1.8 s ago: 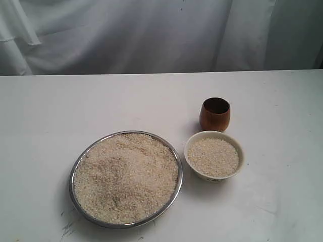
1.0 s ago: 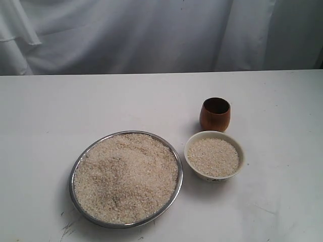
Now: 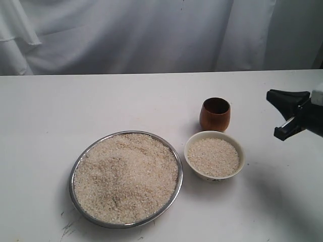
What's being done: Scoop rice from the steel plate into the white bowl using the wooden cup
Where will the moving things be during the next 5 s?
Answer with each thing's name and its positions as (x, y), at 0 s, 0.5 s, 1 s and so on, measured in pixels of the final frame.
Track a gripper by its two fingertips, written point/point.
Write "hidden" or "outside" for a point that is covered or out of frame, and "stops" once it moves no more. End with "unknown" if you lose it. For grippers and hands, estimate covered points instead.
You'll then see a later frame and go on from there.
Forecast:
wooden cup: (215, 115) (215, 115) (215, 115) (215, 115) (215, 115) (215, 115) (215, 114) (215, 114) (215, 113) (210, 83) (189, 53)
white bowl with rice: (215, 156) (215, 156) (215, 156) (215, 156) (215, 156) (215, 156) (212, 157) (209, 158) stops
robot's right gripper: (270, 95)/(270, 95) (265, 102)/(265, 102) (253, 113)/(277, 98) (242, 115)/(262, 92) (236, 123)/(247, 99) (220, 128)/(229, 104) (208, 129)/(219, 107) (199, 126)/(211, 105) (200, 125)/(208, 110) (202, 90)/(212, 72) (166, 72)/(179, 44)

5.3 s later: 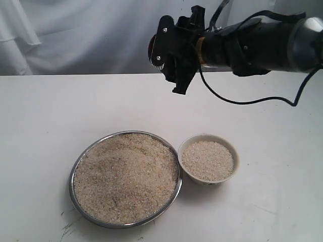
wooden cup: (165, 51) (151, 54) (156, 77) (152, 76) (148, 74) (144, 91) (141, 101) (131, 133) (124, 149) (123, 148) (122, 153)
robot's right gripper: (164, 68)/(171, 34) (158, 71)/(153, 36) (171, 97)/(157, 67) (169, 87)/(149, 59) (167, 78)/(146, 49) (159, 101)/(138, 75) (158, 110)/(137, 85) (148, 135)/(123, 115) (138, 155)/(113, 134) (137, 159)/(114, 137) (137, 166)/(115, 143)

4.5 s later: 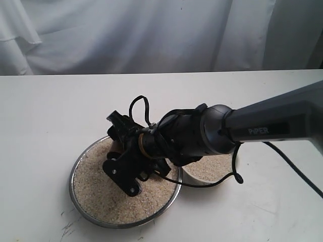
wooden cup: (123, 148) (122, 153) (121, 157) (119, 158) (118, 153) (127, 125) (154, 83) (214, 64) (227, 98) (222, 106) (220, 109)
robot's right gripper: (137, 159)/(114, 137) (137, 166)/(115, 143) (129, 176)/(114, 146) (119, 183)/(115, 148) (121, 176)/(122, 141) (117, 149)/(123, 114) (142, 108)/(153, 77) (201, 87)/(213, 53) (225, 116)/(227, 81) (229, 120)/(216, 88) (232, 117)/(211, 91)

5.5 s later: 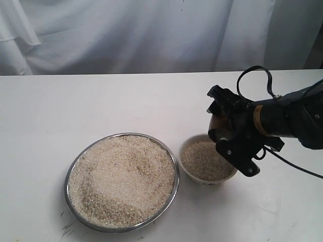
wooden cup: (223, 126) (218, 130) (216, 126) (214, 119) (214, 113) (213, 108) (210, 107) (206, 102) (184, 109) (150, 111) (119, 120)
robot's right gripper: (237, 129)/(211, 107) (231, 129)/(203, 111) (231, 126)/(201, 110) (228, 114)/(198, 100) (230, 111)/(199, 99) (228, 102)/(197, 92) (223, 101)/(192, 92) (219, 101)/(191, 84) (192, 122)/(183, 87) (153, 119)/(141, 86) (130, 127)/(108, 104)

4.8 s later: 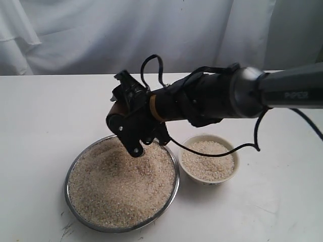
wooden cup: (122, 114) (115, 129) (104, 137) (99, 144) (102, 149) (107, 153) (111, 155) (112, 158) (113, 161) (117, 164) (121, 161)
robot's right gripper: (134, 125)/(115, 98) (132, 128)/(105, 112) (118, 134)/(89, 122) (113, 140)/(84, 129) (122, 148)/(92, 139) (123, 152)/(95, 137) (129, 160)/(102, 143) (129, 163)/(104, 144) (130, 173)/(108, 149) (132, 175)/(114, 148) (130, 178)/(116, 147)

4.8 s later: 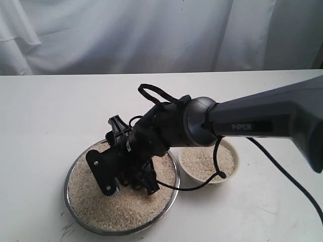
wooden cup: (119, 165) (122, 156) (137, 137) (176, 111) (210, 113) (214, 119) (210, 123) (208, 124) (210, 121) (206, 112) (213, 82)
robot's right gripper: (131, 178)/(116, 148) (132, 171)/(120, 140) (142, 156)/(132, 122) (192, 129)/(180, 97) (223, 126)/(208, 95) (229, 134)/(210, 106) (221, 130)/(200, 106) (215, 123)/(190, 105) (219, 117)/(193, 103) (214, 109)/(190, 96) (216, 88)/(194, 75)

